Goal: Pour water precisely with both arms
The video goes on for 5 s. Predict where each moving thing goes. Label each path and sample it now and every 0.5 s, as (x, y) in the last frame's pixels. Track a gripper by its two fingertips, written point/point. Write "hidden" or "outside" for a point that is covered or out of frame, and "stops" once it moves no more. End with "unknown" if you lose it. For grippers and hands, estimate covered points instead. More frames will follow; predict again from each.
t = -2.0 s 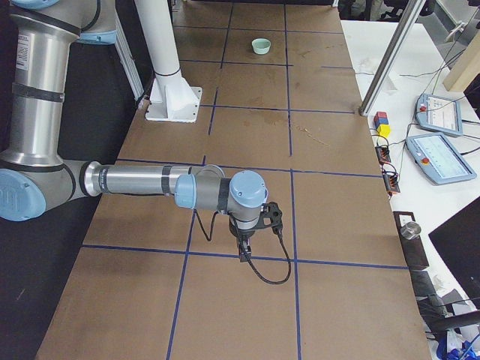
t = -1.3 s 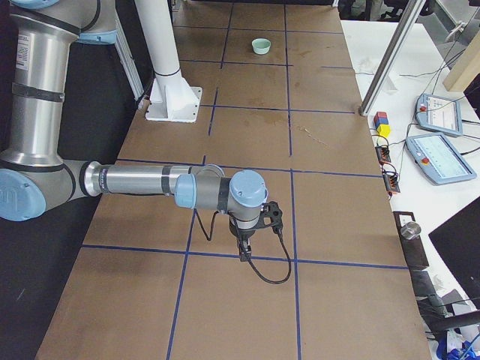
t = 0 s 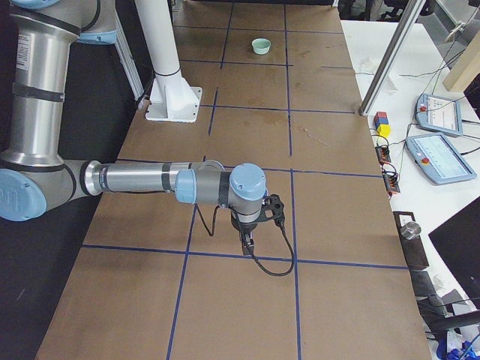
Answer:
light green bowl: (261, 47) (261, 47) (261, 47) (261, 47) (263, 49) (263, 60) (264, 75) (262, 90) (259, 105) stops
robot's left gripper: outside/(270, 3) (264, 16)/(264, 22) (260, 32)/(261, 38) (261, 39)/(262, 45) (263, 44)/(263, 45) (270, 49)/(270, 49) (264, 68)/(264, 68) (259, 92)/(259, 92) (258, 99)/(258, 99) (258, 89)/(260, 95) (259, 63)/(259, 71)

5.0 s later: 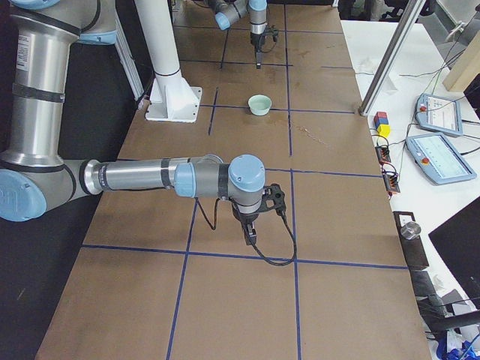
robot's left gripper: (259, 63)/(259, 71) (259, 51)/(258, 60) stops
robot's right gripper: (243, 213)/(249, 239) (245, 198)/(251, 222) (249, 171)/(252, 193) (242, 162)/(243, 182) (237, 173)/(238, 192) (238, 182)/(238, 201) (238, 187)/(238, 206) (241, 191)/(241, 210) (243, 190)/(243, 208) (245, 191)/(245, 209) (250, 193)/(250, 211)

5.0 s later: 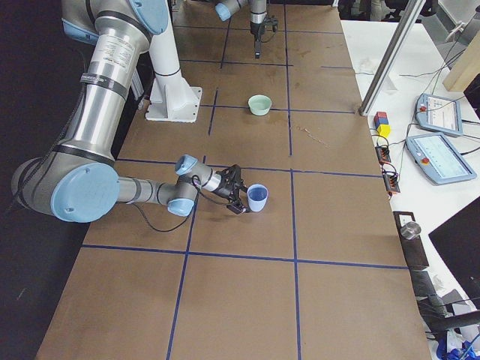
light blue cup: (257, 197) (257, 197) (257, 197) (258, 194) (260, 184) (262, 175) (266, 159) (269, 135) (265, 117) (261, 100) (262, 101)
robot's right gripper: (250, 193)/(250, 211) (255, 192)/(254, 210) (258, 193)/(257, 211) (260, 193)/(260, 210) (263, 193)/(262, 208) (265, 179)/(265, 194) (269, 156)/(270, 171) (273, 131)/(274, 143) (268, 105)/(269, 113) (263, 100)/(265, 105) (262, 103)/(265, 106)

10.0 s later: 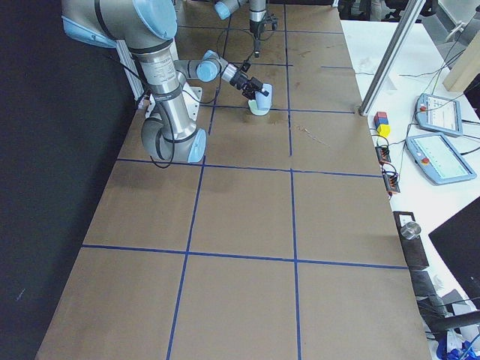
light blue cup: (263, 97) (264, 91) (264, 87) (262, 91) (261, 98) (261, 115) (261, 134) (262, 157) (262, 183) (263, 193) (263, 193)
robot's right gripper: (263, 101)/(268, 95) (264, 95)/(268, 93) (265, 88)/(268, 92) (264, 84)/(267, 92) (262, 96)/(265, 104) (262, 111)/(265, 121) (264, 133)/(265, 144) (264, 155)/(264, 168) (265, 183)/(266, 197) (265, 189)/(266, 204) (265, 189)/(266, 203)

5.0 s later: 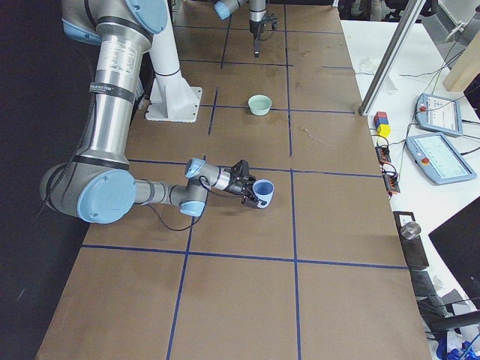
robot's right gripper: (265, 189)/(266, 203) (265, 188)/(266, 203) (264, 187)/(265, 203) (264, 186)/(266, 203) (263, 189)/(264, 206) (260, 187)/(261, 206) (258, 185)/(259, 203) (251, 183)/(253, 201) (245, 190)/(247, 209) (241, 200)/(242, 220) (237, 210)/(239, 230)

